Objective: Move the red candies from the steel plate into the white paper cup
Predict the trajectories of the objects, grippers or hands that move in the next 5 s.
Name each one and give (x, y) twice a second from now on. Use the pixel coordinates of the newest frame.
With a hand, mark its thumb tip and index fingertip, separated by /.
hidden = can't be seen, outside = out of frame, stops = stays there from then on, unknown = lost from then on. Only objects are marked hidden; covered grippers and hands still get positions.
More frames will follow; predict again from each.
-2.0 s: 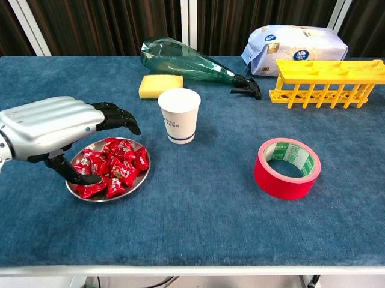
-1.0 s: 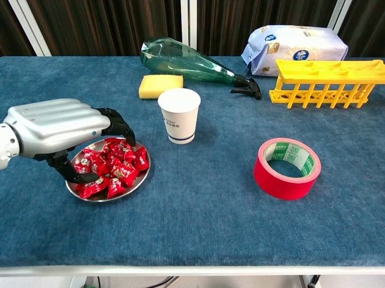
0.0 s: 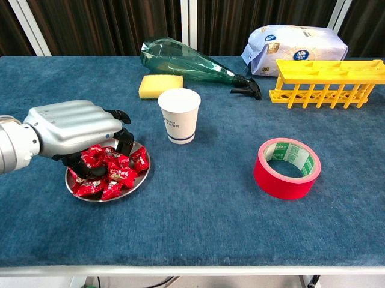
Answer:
red wrapped candy: (119, 160) (119, 158) (119, 149) (128, 98) (173, 86) (187, 86) hidden hidden hidden hidden hidden
five-fingered robot hand: (106, 170)/(123, 156) (109, 170)/(125, 154) (116, 158)/(126, 145) (128, 107)/(137, 93) (172, 95)/(179, 82) (184, 94)/(192, 82) (161, 101)/(180, 86) (85, 132)/(118, 103) (93, 182)/(131, 143) (97, 187)/(129, 156) (99, 188)/(127, 164)

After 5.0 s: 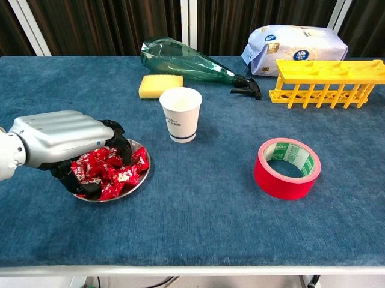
red wrapped candy: (108, 172) (107, 172) (112, 170) (113, 159) (115, 131) (156, 94) (197, 91) (195, 95) (192, 98) (188, 106) hidden
red wrapped candy: (112, 157) (106, 162) (102, 156) (102, 148) (105, 119) (145, 84) (185, 83) (185, 88) (181, 91) hidden hidden
red wrapped candy: (126, 176) (128, 183) (135, 178) stops
five-fingered robot hand: (99, 188)/(127, 164) (106, 180)/(119, 169) (113, 175)/(116, 166) (118, 166)/(119, 157) (119, 138)/(120, 129) (160, 101)/(161, 91) (200, 97)/(200, 88) (199, 100)/(199, 92) (192, 102)/(195, 94) (186, 97)/(192, 92) (150, 105)/(161, 97)

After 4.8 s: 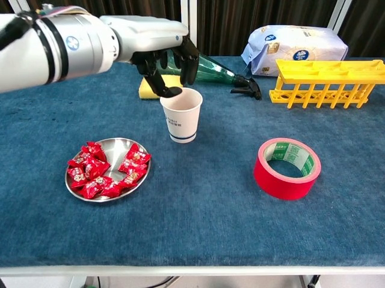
red wrapped candy: (97, 169) (97, 169) (97, 169) (97, 169) (99, 168) (97, 171) (99, 174) (106, 171) (110, 145) (142, 104) (178, 77)
red wrapped candy: (94, 151) (94, 151) (94, 151) (94, 151) (95, 152) (90, 157) (89, 160) (91, 159) (92, 134) (121, 93) (159, 67)
five-fingered robot hand: (182, 91)/(190, 84) (103, 128)/(116, 117) (82, 165)/(109, 143) (80, 175)/(113, 146) (82, 177)/(112, 151) (83, 178)/(105, 161) (87, 179)/(103, 166) (95, 176)/(108, 162) (101, 150)/(113, 135) (131, 108)/(142, 94) (167, 81)/(175, 68)

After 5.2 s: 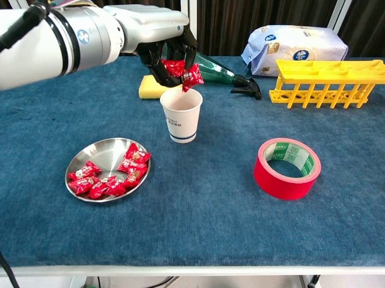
red wrapped candy: (192, 77) (193, 87) (189, 100) (186, 106) stops
red wrapped candy: (174, 68) (176, 76) (174, 83) (175, 102) (176, 106) stops
red wrapped candy: (115, 188) (115, 188) (115, 188) (115, 188) (115, 188) (115, 188) (115, 188) (115, 188) (116, 189) (117, 190) (118, 177)
five-fingered robot hand: (181, 80)/(188, 68) (182, 90)/(190, 78) (178, 94)/(187, 84) (179, 95)/(189, 87) (178, 88)/(192, 74) (112, 108)/(132, 86) (78, 175)/(101, 152) (96, 198)/(118, 173) (105, 197)/(121, 177) (108, 196)/(118, 182) (110, 179)/(114, 170)

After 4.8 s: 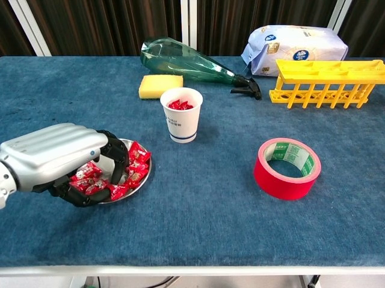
red wrapped candy: (118, 191) (119, 155) (136, 115) (175, 85) (183, 102) (180, 106) stops
red wrapped candy: (135, 167) (134, 166) (133, 166) (133, 166) (133, 166) (133, 166) (133, 166) (132, 166) (130, 167) (128, 167) (127, 166)
red wrapped candy: (139, 152) (138, 153) (137, 153) (137, 153) (137, 153) (137, 153) (137, 153) (135, 154) (132, 155) (129, 155) (128, 153)
five-fingered robot hand: (109, 193)/(114, 184) (111, 158)/(114, 149) (129, 119)/(131, 109) (169, 84)/(172, 76) (173, 91)/(180, 82) (146, 111)/(160, 94) (113, 166)/(128, 150) (120, 184)/(138, 162) (124, 189)/(144, 167) (126, 188)/(141, 171) (127, 182)/(135, 169)

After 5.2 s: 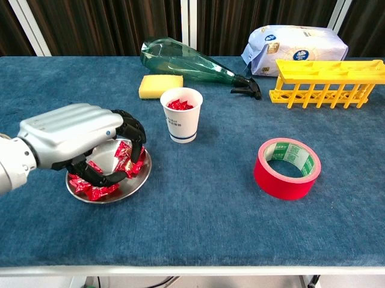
red wrapped candy: (131, 167) (137, 86) (176, 79) (174, 100) stops
red wrapped candy: (128, 164) (129, 166) (129, 166) (129, 166) (129, 166) (129, 166) (129, 166) (127, 165) (131, 148) (149, 95) (169, 88)
red wrapped candy: (102, 190) (102, 190) (102, 190) (102, 190) (102, 190) (102, 190) (102, 190) (98, 190) (92, 190) stops
five-fingered robot hand: (126, 175)/(134, 162) (135, 94)/(142, 82) (177, 86)/(181, 75) (174, 98)/(191, 70) (122, 131)/(136, 112) (116, 159)/(129, 143) (122, 173)/(135, 158) (123, 172)/(134, 159) (127, 154)/(135, 142) (147, 102)/(153, 89) (167, 90)/(174, 78)

